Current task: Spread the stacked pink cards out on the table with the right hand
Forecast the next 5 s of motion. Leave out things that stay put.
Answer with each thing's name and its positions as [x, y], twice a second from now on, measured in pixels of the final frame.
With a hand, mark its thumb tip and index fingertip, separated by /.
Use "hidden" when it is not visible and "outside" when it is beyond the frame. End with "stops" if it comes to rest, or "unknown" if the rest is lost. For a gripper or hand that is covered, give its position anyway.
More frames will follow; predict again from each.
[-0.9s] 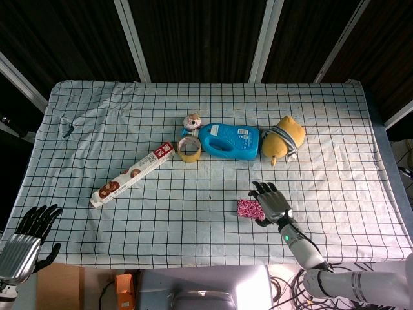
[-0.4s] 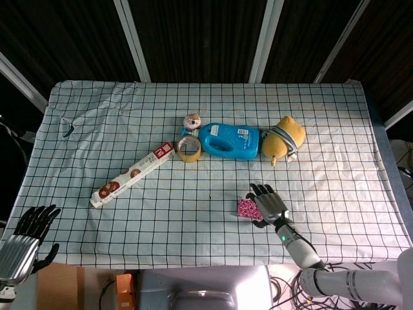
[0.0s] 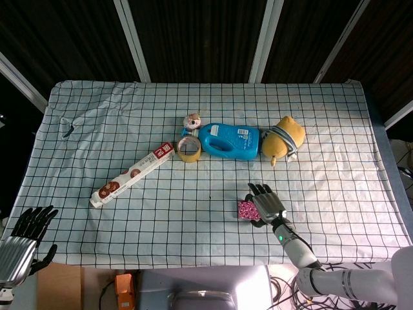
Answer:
pink patterned cards: [251, 210] [252, 209] [270, 191] [274, 189] [274, 189] [274, 189] [274, 189] [274, 189] hidden [274, 189] [274, 189]
pink patterned cards: hidden hidden [252, 210] [252, 210] [252, 210] [252, 210] [252, 210] [253, 209] [253, 192] [243, 187] [240, 187]
right robot hand: [251, 222]/[246, 200] [252, 219]/[249, 199] [268, 201]/[266, 180] [273, 202]/[269, 174] [262, 215]/[255, 188] [254, 221]/[248, 198] [253, 221]/[248, 200] [254, 219]/[249, 199] [254, 202]/[251, 182] [244, 197]/[241, 175] [256, 204]/[252, 172]

